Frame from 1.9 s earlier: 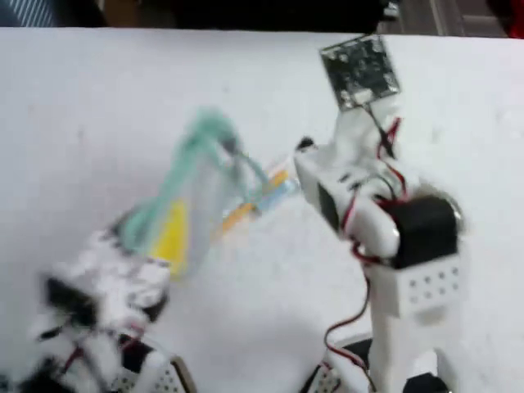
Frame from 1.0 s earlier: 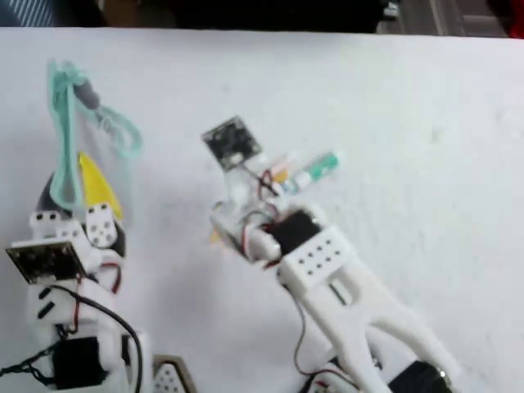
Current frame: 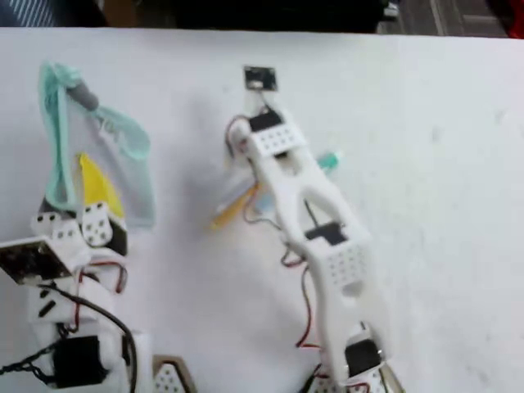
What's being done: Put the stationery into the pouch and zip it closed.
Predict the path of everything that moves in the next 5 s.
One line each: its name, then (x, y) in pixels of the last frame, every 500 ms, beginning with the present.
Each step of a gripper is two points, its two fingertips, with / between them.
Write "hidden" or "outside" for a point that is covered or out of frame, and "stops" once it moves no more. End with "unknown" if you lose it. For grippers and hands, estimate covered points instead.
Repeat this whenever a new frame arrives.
translucent teal zipper pouch: (98, 156) (111, 160) (124, 164) (156, 176) (187, 188) (202, 196) (217, 204) (230, 210) (239, 214) stops
white and grey pen: (254, 181) (253, 180) (253, 179) (265, 176) (277, 174) (291, 165) (305, 155) (310, 129) (284, 104) (230, 129) (223, 151)
orange pen: (247, 198) (249, 199) (250, 199) (258, 209) (266, 219) stops
light blue eraser: (274, 196) (274, 196) (274, 196) (279, 200) (283, 203) (283, 203) (283, 203) (283, 203) (283, 203) hidden hidden
left gripper: (62, 159)/(83, 152) (76, 161)/(97, 155) (90, 164)/(111, 158) (125, 170)/(145, 166) (160, 177)/(179, 174) (176, 185)/(195, 185) (193, 193)/(211, 195) (206, 199)/(228, 205) (215, 201)/(242, 214) stops
right gripper: (248, 165)/(273, 165) (255, 162)/(276, 166) (262, 159)/(279, 167) (271, 153)/(287, 159) (280, 147)/(294, 151) (290, 135)/(309, 136) (301, 123)/(324, 121) (307, 97)/(335, 96) (282, 73)/(312, 73) (219, 96)/(245, 91) (210, 124)/(238, 112)

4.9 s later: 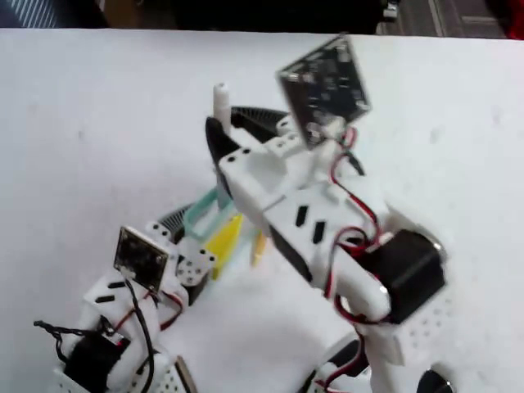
translucent teal zipper pouch: (239, 214) (239, 214) (227, 214) (207, 205) (187, 197) (175, 192) (175, 192) (175, 192) (191, 194) (206, 196) (212, 197)
white and grey pen: (223, 151) hidden hidden hidden hidden (185, 211) (185, 211) (185, 211) hidden hidden hidden
orange pen: (267, 218) (267, 218) (267, 218) (267, 218) (267, 218) (266, 218) (265, 219) (269, 218) (274, 211) (279, 203) (298, 164)
light blue eraser: hidden hidden hidden hidden hidden (283, 203) (282, 203) (284, 204) (287, 206) (290, 209) (292, 210)
left gripper: (215, 201)/(242, 214) (215, 201)/(242, 214) (208, 202)/(231, 210) (183, 194)/(204, 196) (158, 185)/(178, 183) (143, 180)/(162, 174) (143, 180)/(162, 174) (143, 180)/(162, 174) (163, 182)/(182, 179) (184, 184)/(202, 183) (192, 185)/(211, 186)
right gripper: (210, 118)/(232, 113) (210, 148)/(264, 106) (215, 148)/(269, 106) (231, 157)/(276, 130) (248, 166)/(283, 153) (260, 173)/(286, 170) (264, 176)/(286, 176) (269, 176)/(282, 177) (274, 166)/(286, 167) (279, 157)/(291, 158) (294, 107)/(312, 106)

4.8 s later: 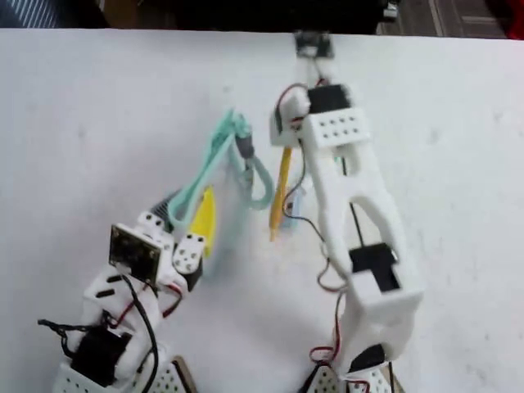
translucent teal zipper pouch: (212, 196) (214, 199) (224, 205) (230, 211) (231, 214) (231, 214) (231, 214) (231, 214) (194, 197) stops
orange pen: (282, 188) (311, 142) (299, 147) (257, 158) (197, 156) (193, 149) (206, 184) (219, 219) (201, 201) stops
left gripper: (192, 184)/(210, 185) (195, 187)/(214, 190) (207, 195)/(230, 201) (214, 200)/(241, 209) (215, 203)/(242, 214) (215, 204)/(242, 215) (215, 204)/(242, 215) (215, 204)/(242, 215) (174, 190)/(194, 190) stops
right gripper: (282, 133)/(296, 133) (305, 84)/(326, 80) (296, 94)/(321, 88) (247, 109)/(271, 100) (173, 105)/(194, 94) (168, 91)/(193, 78) (186, 119)/(220, 96) (204, 147)/(247, 114) (311, 151)/(340, 142) (290, 190)/(316, 180) (289, 202)/(314, 196)

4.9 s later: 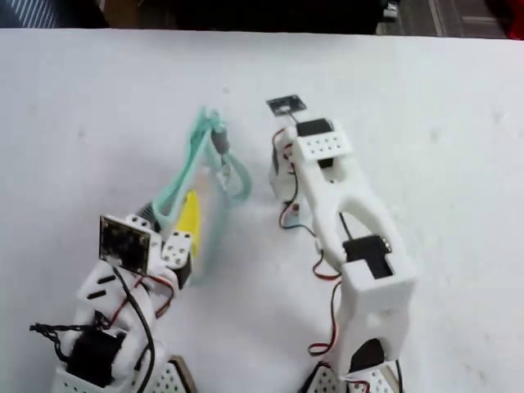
translucent teal zipper pouch: (194, 197) (194, 197) (197, 197) (204, 197) (223, 197) (236, 202) stops
orange pen: (201, 201) (201, 201) (201, 200) (207, 199) (222, 201) (229, 208) stops
light blue eraser: (293, 211) (308, 208) (308, 208) (308, 208) (308, 208) (309, 200) (316, 162) (340, 116) (331, 120) (283, 135) (270, 118)
left gripper: (174, 190)/(194, 190) (174, 190)/(194, 190) (175, 190)/(201, 191) (183, 191)/(212, 195) (207, 196)/(234, 207) (219, 201)/(245, 215) stops
right gripper: (287, 201)/(313, 194) (299, 206)/(318, 203) (299, 206)/(318, 203) (299, 206)/(318, 203) (300, 206)/(318, 203) (300, 197)/(319, 194) (306, 157)/(329, 153) (322, 119)/(354, 115) (312, 119)/(345, 114) (264, 132)/(297, 121) (251, 115)/(285, 104)

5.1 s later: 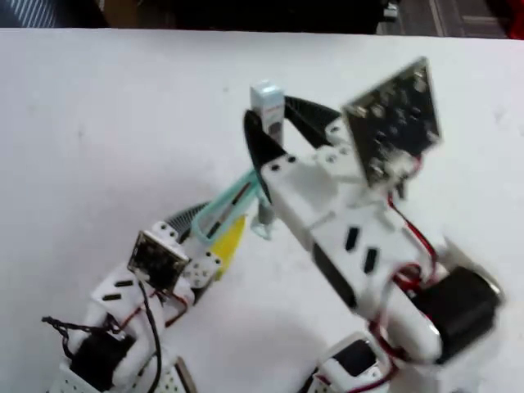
translucent teal zipper pouch: (236, 202) (224, 198) (220, 195) (221, 196) (222, 196) (222, 196) (222, 196) (222, 196) (221, 193) stops
orange pen: (231, 207) hidden hidden hidden hidden hidden hidden (219, 197) (216, 197) hidden hidden
light blue eraser: (269, 114) (231, 150) (216, 159) (213, 169) (217, 175) (223, 179) (228, 183) hidden hidden hidden hidden
left gripper: (219, 201)/(245, 215) (210, 195)/(236, 208) (207, 194)/(234, 206) (207, 194)/(234, 205) (208, 194)/(235, 206) (209, 195)/(235, 207) (209, 194)/(235, 206) (209, 194)/(236, 205) (207, 193)/(233, 204) stops
right gripper: (249, 111)/(283, 100) (214, 149)/(242, 136) (200, 153)/(226, 141) (196, 165)/(221, 150) (196, 165)/(215, 152) (196, 161)/(209, 151) (203, 171)/(212, 163) (242, 173)/(250, 168) (332, 149)/(342, 147) (338, 141)/(359, 148) (325, 141)/(353, 154)

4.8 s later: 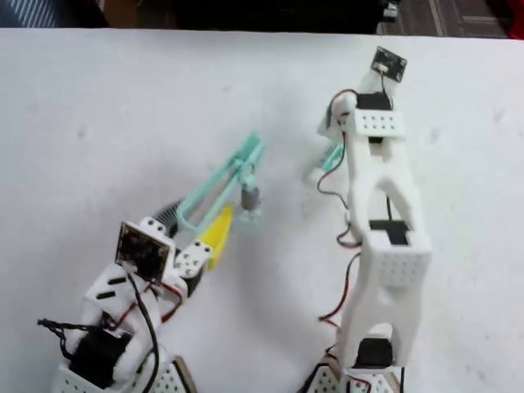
translucent teal zipper pouch: (220, 192) (220, 192) (220, 191) (218, 190) (217, 189) (218, 191) (220, 193) (221, 195) (220, 196) (224, 200) (232, 206)
green and white glue stick: (327, 163) (325, 163) (325, 163) (326, 153) (329, 120) (312, 101) (260, 122) (221, 139) (199, 150) (199, 163) (223, 177)
left gripper: (206, 194)/(232, 205) (206, 194)/(232, 205) (205, 194)/(231, 204) (203, 194)/(231, 203) (201, 194)/(230, 201) (203, 194)/(231, 203) (205, 195)/(234, 207) (207, 195)/(235, 209) (207, 195)/(234, 208) (209, 195)/(235, 210) (215, 195)/(239, 214)
right gripper: (327, 138)/(356, 151) (323, 146)/(348, 157) (320, 151)/(341, 159) (321, 138)/(340, 143) (318, 107)/(344, 105) (293, 99)/(327, 86) (239, 118)/(276, 99) (199, 134)/(234, 112) (179, 147)/(206, 125) (180, 162)/(204, 142) (206, 179)/(235, 160)

